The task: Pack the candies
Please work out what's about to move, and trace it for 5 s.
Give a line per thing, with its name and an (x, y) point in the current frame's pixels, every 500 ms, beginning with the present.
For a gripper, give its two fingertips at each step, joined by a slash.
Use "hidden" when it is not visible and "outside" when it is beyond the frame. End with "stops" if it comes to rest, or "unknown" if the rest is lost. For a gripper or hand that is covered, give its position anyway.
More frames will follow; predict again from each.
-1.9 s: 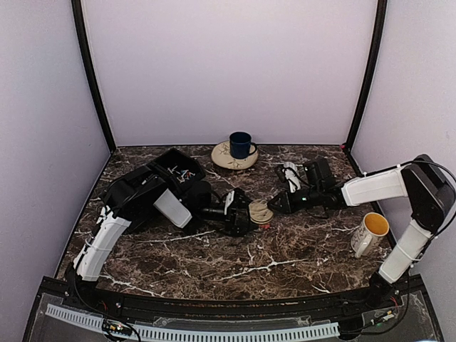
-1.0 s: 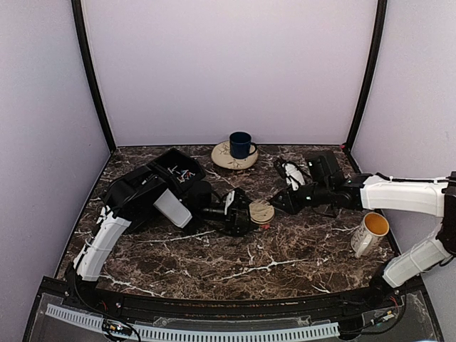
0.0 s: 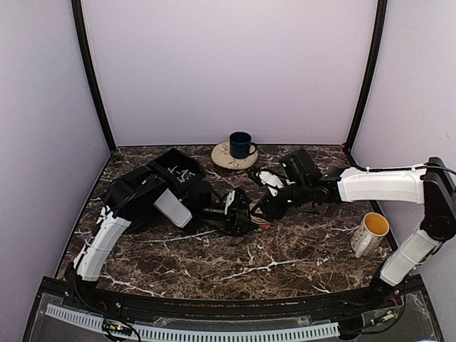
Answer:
gold jar lid: (261, 212) (260, 215) (260, 218) (259, 220) (259, 221) (259, 217) (259, 213) (259, 211) (259, 213) (258, 219) (256, 223)
clear jar of candies: (260, 218) (259, 222) (259, 224) (258, 226) (258, 227) (258, 224) (259, 220) (259, 218) (259, 220) (257, 225) (255, 228)
robot's left gripper: (257, 210)/(256, 230) (258, 214)/(254, 235) (259, 218)/(252, 239) (259, 219)/(251, 240) (259, 219)/(252, 239) (259, 216)/(254, 236) (257, 211)/(255, 232) (257, 211)/(255, 231) (257, 211)/(255, 231) (257, 217)/(251, 238) (257, 221)/(248, 242)
robot's right gripper: (251, 214)/(261, 203) (262, 228)/(266, 202) (263, 232)/(263, 206) (258, 234)/(257, 210) (257, 233)/(257, 211) (256, 229)/(261, 208) (251, 222)/(264, 205) (249, 221)/(267, 204) (254, 224)/(269, 202) (259, 226)/(261, 199) (259, 232)/(253, 206)

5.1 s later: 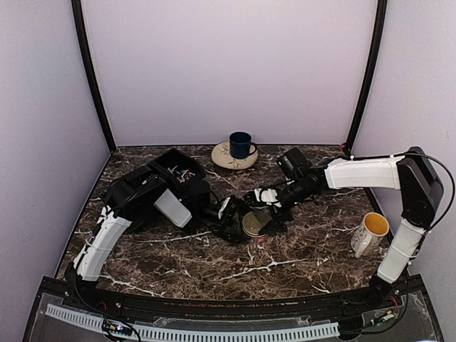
gold jar lid: (256, 223) (255, 223) (255, 223) (256, 221) (256, 215) (256, 211) (256, 210) (255, 213) (254, 219) (253, 222) (252, 222)
clear jar of candies: (255, 229) (254, 229) (254, 229) (255, 228) (255, 222) (255, 219) (255, 217) (255, 220) (253, 225) (252, 228) (252, 229)
robot's left gripper: (257, 221)/(248, 241) (258, 221)/(248, 242) (258, 221)/(248, 242) (257, 218)/(248, 239) (256, 212)/(251, 233) (255, 209)/(251, 230) (255, 208)/(252, 229) (255, 210)/(251, 231) (255, 218)/(246, 238) stops
robot's right gripper: (260, 233)/(253, 207) (261, 235)/(253, 209) (259, 235)/(253, 210) (258, 234)/(255, 211) (253, 227)/(259, 206) (247, 220)/(264, 202) (248, 216)/(269, 199) (256, 208)/(275, 186) (262, 233)/(264, 205) (256, 236)/(252, 209) (254, 235)/(250, 209)

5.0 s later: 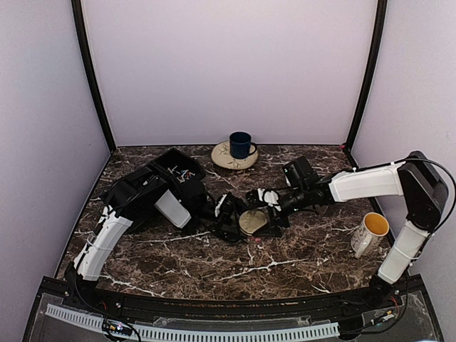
gold jar lid: (252, 222) (252, 222) (252, 222) (254, 217) (252, 214) (252, 213) (252, 216) (249, 222) stops
robot's left gripper: (255, 219)/(245, 239) (255, 219)/(245, 239) (255, 218)/(245, 239) (255, 214)/(248, 235) (253, 212)/(247, 232) (253, 210)/(248, 230) (253, 214)/(245, 234) (253, 220)/(241, 240) stops
robot's right gripper: (254, 235)/(250, 208) (253, 236)/(249, 210) (252, 234)/(250, 211) (251, 229)/(256, 208) (242, 224)/(257, 204) (246, 225)/(264, 204) (256, 229)/(264, 201) (256, 232)/(251, 205) (255, 237)/(246, 211) (253, 237)/(245, 212) (250, 234)/(243, 212)

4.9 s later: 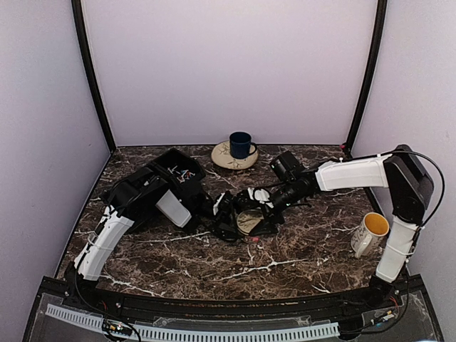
gold jar lid: (249, 222) (249, 220) (251, 213) (251, 210) (252, 209) (252, 209) (251, 217) stops
clear jar of candies: (249, 229) (249, 227) (250, 220) (251, 217) (251, 217) (251, 217) (250, 224) stops
robot's left gripper: (254, 219)/(243, 239) (253, 216)/(243, 236) (253, 210)/(246, 230) (252, 207)/(247, 227) (251, 204)/(248, 224) (251, 207)/(247, 226) (252, 215)/(243, 235) stops
robot's right gripper: (250, 235)/(243, 212) (249, 233)/(247, 210) (245, 224)/(253, 203) (239, 217)/(259, 201) (242, 216)/(266, 199) (254, 222)/(267, 197) (259, 231)/(257, 204) (255, 237)/(247, 212) (252, 234)/(245, 208) stops

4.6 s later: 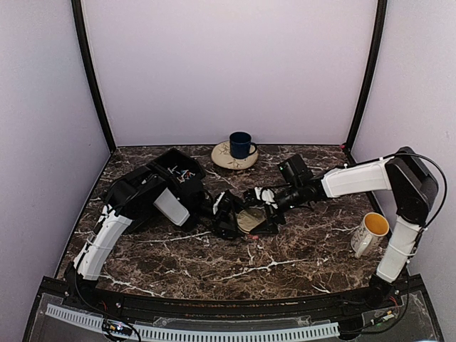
robot's right gripper: (251, 233)/(245, 207) (251, 233)/(246, 209) (250, 232)/(248, 210) (247, 230)/(252, 207) (243, 231)/(255, 207) (256, 221)/(269, 197) (257, 230)/(256, 202) (256, 235)/(249, 209) (256, 235)/(250, 209) (254, 234)/(249, 210) (253, 232)/(249, 210)

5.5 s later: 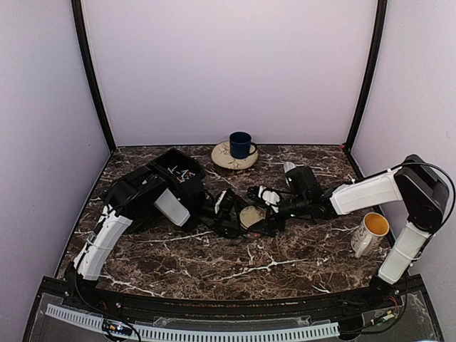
robot's right gripper: (249, 229)/(253, 208) (239, 223)/(255, 203) (249, 229)/(262, 206) (256, 235)/(255, 207) (254, 238)/(246, 212) (253, 238)/(245, 213) (252, 237)/(245, 214) (250, 234)/(251, 210) (244, 229)/(253, 207) (244, 224)/(261, 203) (259, 232)/(265, 206)

